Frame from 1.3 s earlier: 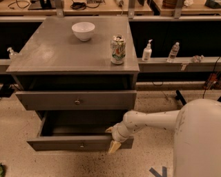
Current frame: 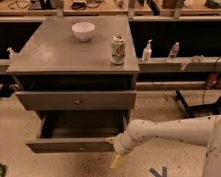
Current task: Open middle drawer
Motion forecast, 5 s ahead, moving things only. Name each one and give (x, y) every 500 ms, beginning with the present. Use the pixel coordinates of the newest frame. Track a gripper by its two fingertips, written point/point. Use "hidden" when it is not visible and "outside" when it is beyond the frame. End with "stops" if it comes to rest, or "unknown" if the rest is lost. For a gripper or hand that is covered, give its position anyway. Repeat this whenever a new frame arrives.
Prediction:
robot gripper: (106, 140)/(111, 168) (110, 136)/(115, 162) (111, 129)/(115, 152) (106, 130)/(111, 152) (105, 131)/(109, 152) (104, 135)/(109, 158) (104, 139)/(109, 163) (105, 142)/(110, 168) (106, 143)/(111, 170) (109, 141)/(117, 173) (112, 131)/(119, 166)

